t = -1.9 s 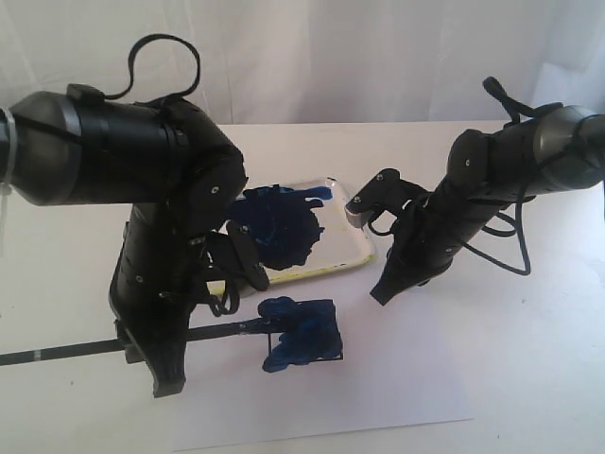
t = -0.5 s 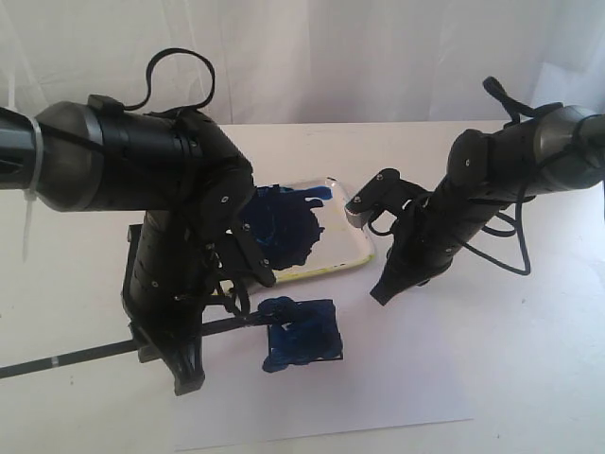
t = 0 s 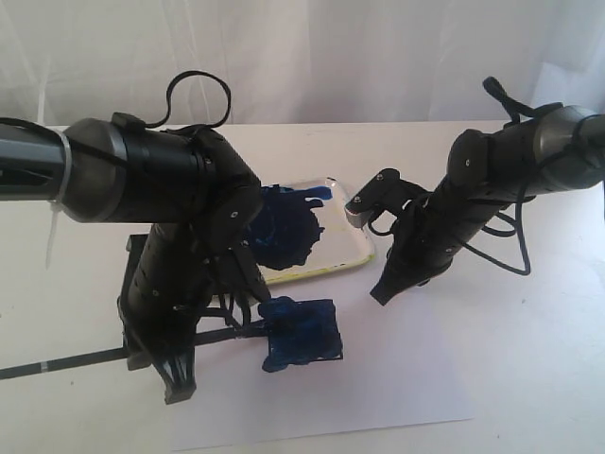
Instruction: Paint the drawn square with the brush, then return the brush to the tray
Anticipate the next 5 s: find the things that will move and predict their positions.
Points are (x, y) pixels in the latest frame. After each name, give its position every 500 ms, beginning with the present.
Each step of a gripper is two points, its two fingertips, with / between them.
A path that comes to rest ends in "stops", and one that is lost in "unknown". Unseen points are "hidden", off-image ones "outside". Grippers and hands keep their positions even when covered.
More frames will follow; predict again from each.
black paintbrush: (153, 348) (153, 346) (144, 371) (148, 373) (156, 369) (160, 350) (146, 268) (147, 234) (172, 239) (184, 245) (184, 246)
robot's left gripper: (134, 349)/(140, 367) (138, 347)/(144, 365) (123, 374)/(128, 393) (124, 367)/(129, 385) (166, 368)/(171, 386) (162, 351)/(166, 369) (125, 236)/(133, 249) (147, 229)/(152, 242) (172, 237)/(177, 248) (181, 244)/(185, 256) (180, 240)/(186, 259)

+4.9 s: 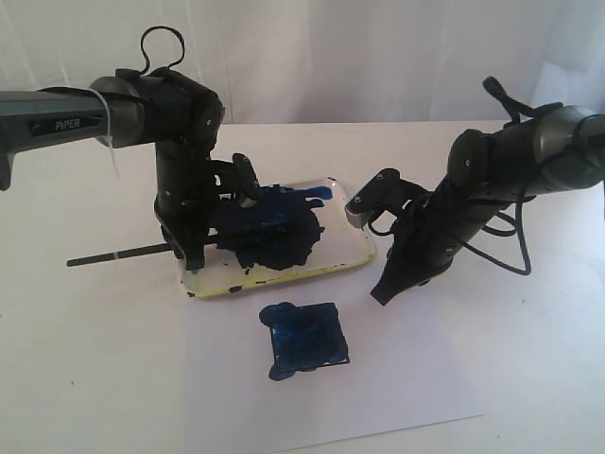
robot's left gripper: (181, 243)/(185, 257) (178, 227)/(187, 253) (161, 186)/(167, 197) (131, 186)/(133, 189) (17, 217)/(21, 218) outside outside outside stops
robot's right gripper: (425, 260)/(425, 260) (425, 260)/(425, 260) (424, 256)/(424, 256) (429, 226)/(429, 226) (510, 221)/(510, 221) (601, 242)/(601, 243) outside outside stops

